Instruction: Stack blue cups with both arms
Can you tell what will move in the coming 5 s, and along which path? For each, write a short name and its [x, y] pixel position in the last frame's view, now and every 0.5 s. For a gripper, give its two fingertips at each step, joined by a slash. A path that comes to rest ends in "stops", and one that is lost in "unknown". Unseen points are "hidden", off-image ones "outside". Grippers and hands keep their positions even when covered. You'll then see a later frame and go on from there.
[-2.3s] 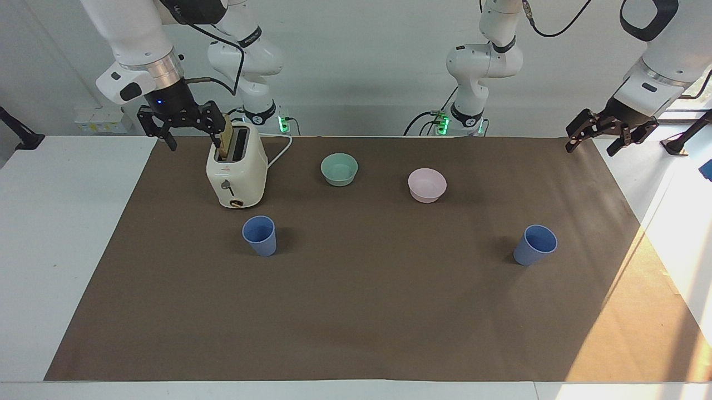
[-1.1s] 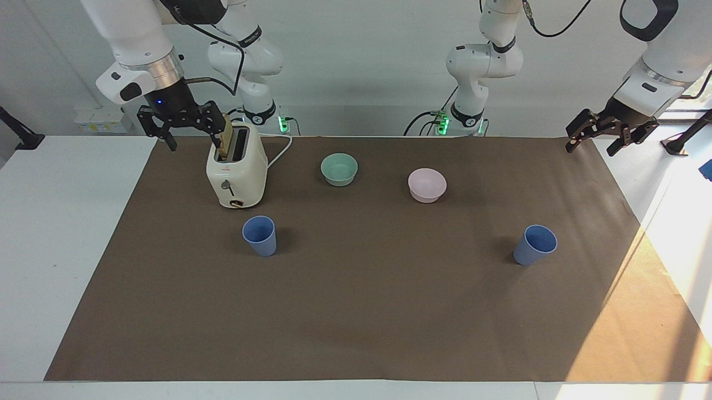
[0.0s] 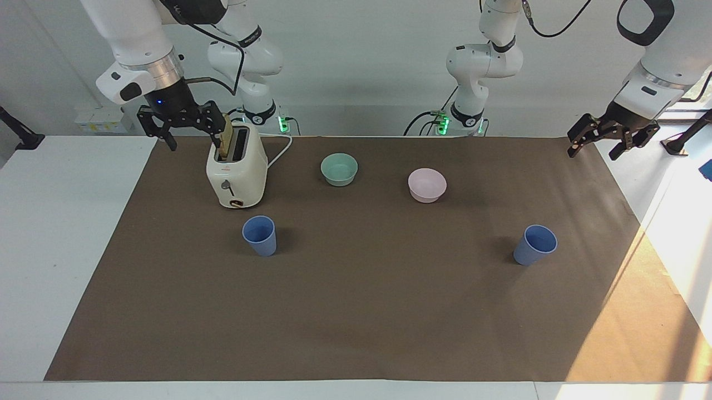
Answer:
blue cup: [535, 244] [535, 244] [535, 244] [535, 244] [537, 244] [536, 241] [534, 238] [473, 217] [428, 227] [426, 234] [428, 234]
robot's left gripper: [573, 155]/[612, 157] [568, 190]/[604, 191] [557, 234]/[591, 234] [546, 238]/[578, 238] [549, 239]/[568, 239] [553, 236]/[555, 236] [538, 220]/[540, 220] [472, 206]/[474, 206] [442, 219]/[443, 219] [438, 225]/[440, 225] [429, 224]/[450, 223]

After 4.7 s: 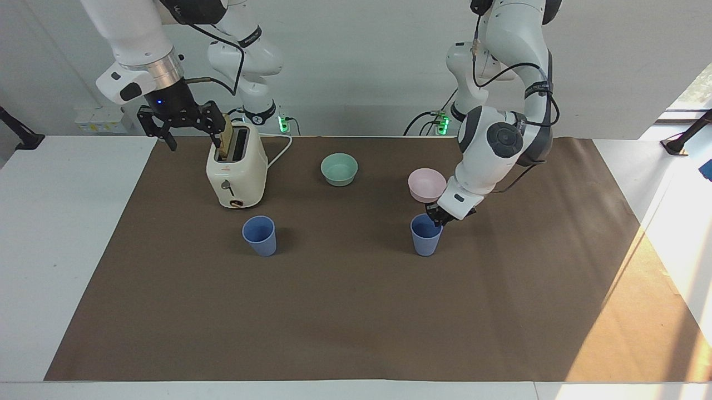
robot's left gripper: [437, 225]/[441, 225] [429, 223]/[457, 222] [479, 198]/[513, 199] [548, 169]/[586, 170] [559, 135]/[599, 136] stops
robot's right gripper: [176, 148]/[217, 145] [176, 148]/[217, 145] [177, 147]/[218, 145] [177, 147]/[218, 144] [177, 148]/[218, 145] [185, 174]/[226, 173] [200, 217]/[237, 216] [215, 230]/[248, 229] [224, 233]/[256, 232] [241, 239]/[259, 238] [249, 239]/[250, 239]

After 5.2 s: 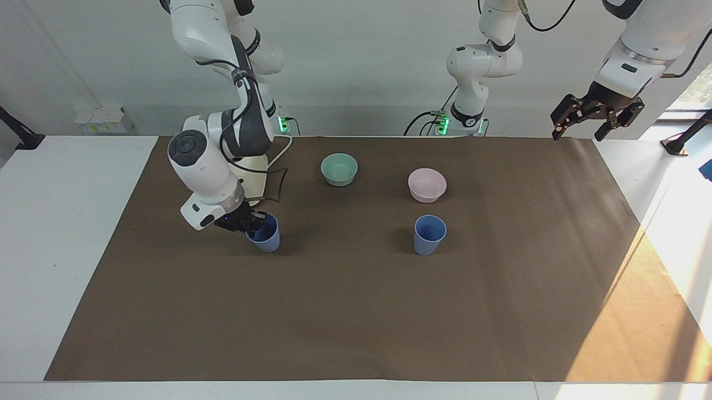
blue cup: [263, 232] [313, 210] [356, 194] [381, 188] [402, 196] [414, 201] [418, 207] [427, 214] [428, 215] [430, 229] [432, 229]
robot's right gripper: [251, 234]/[252, 234] [298, 210]/[299, 210] [347, 190]/[349, 190] [373, 191]/[375, 191] [396, 200]/[397, 200] [399, 205]/[401, 205] [412, 212]/[413, 212] [412, 215]/[413, 215] [413, 217]/[414, 217] [405, 218]/[423, 218] [379, 216]/[413, 217]

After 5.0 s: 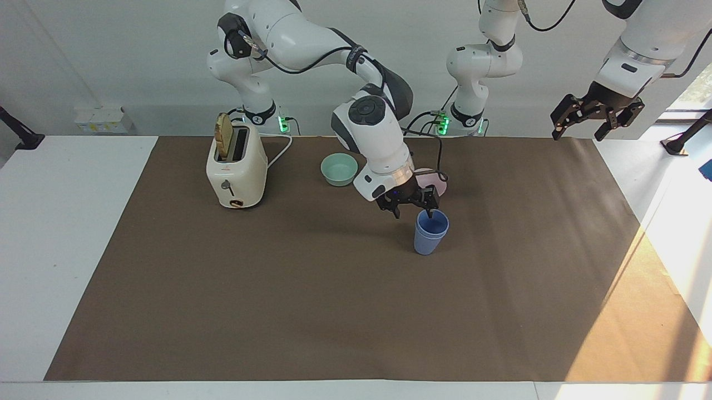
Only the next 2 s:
robot's right gripper: [379, 216]/[412, 217] [299, 198]/[336, 197] [238, 180]/[278, 179] [193, 159]/[236, 158] [171, 148]/[215, 148]

